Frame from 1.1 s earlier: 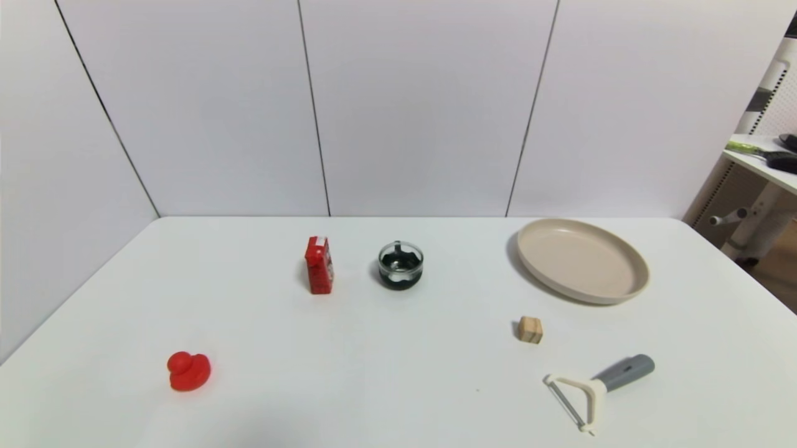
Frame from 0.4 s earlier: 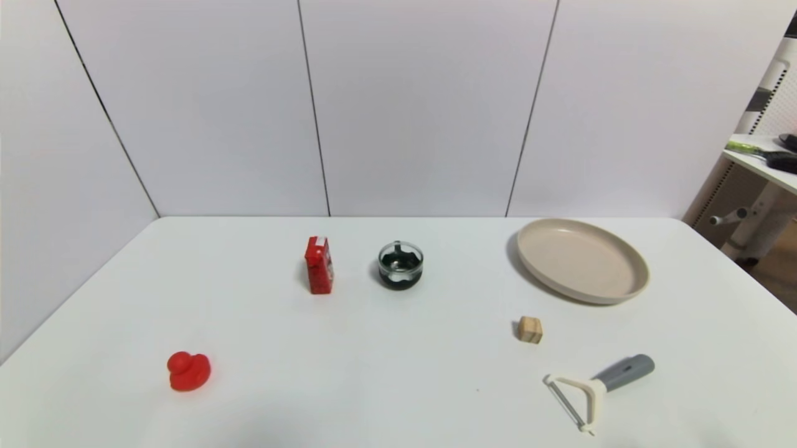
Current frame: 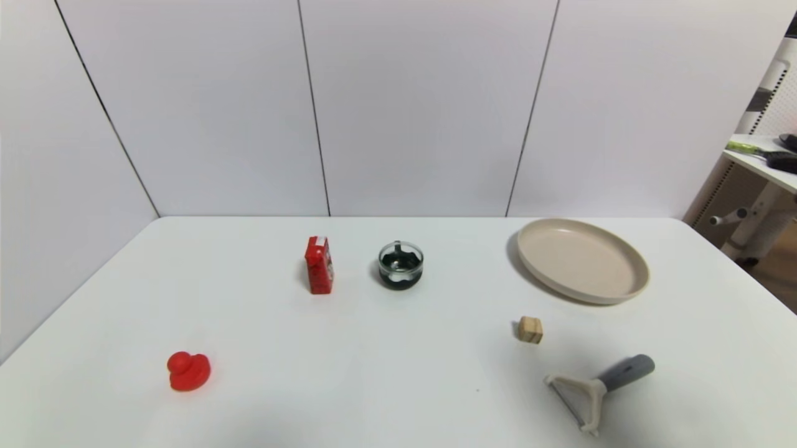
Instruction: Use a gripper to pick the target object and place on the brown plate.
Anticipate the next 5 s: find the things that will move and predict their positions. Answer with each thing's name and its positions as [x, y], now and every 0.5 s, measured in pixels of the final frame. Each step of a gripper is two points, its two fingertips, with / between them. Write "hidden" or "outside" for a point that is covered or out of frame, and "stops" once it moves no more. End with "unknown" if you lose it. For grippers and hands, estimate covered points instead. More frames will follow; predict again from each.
small wooden cube: [530, 330] [530, 330] [530, 330] [530, 330] [530, 330] [530, 330] [530, 330] [530, 330] [529, 327] [551, 278] [557, 252]
robot's right gripper: outside [587, 163]/[620, 126] [572, 307]/[570, 244] [553, 342]/[547, 283] [540, 354]/[531, 294] [541, 355]/[533, 296] [538, 359]/[530, 301] [534, 356]/[527, 304] [530, 335]/[528, 324] [549, 288]/[549, 277] [558, 246]/[563, 240]

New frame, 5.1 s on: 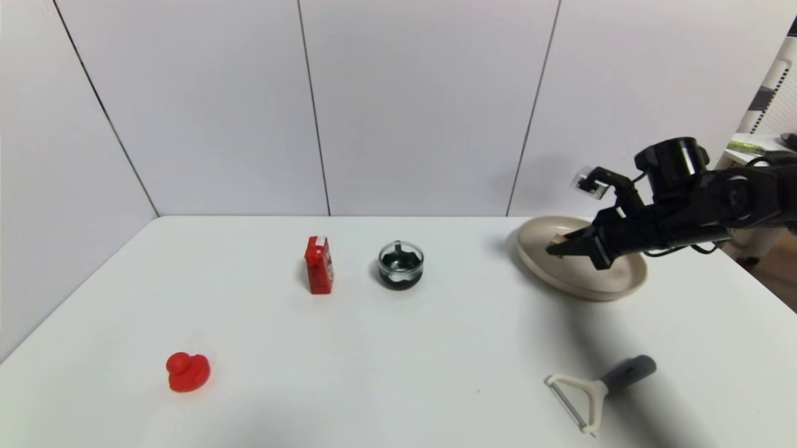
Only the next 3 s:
robot's right gripper: [557, 248]/[562, 241] [556, 257]/[571, 244] [566, 237]/[590, 219] [673, 293]/[709, 251] outside outside outside

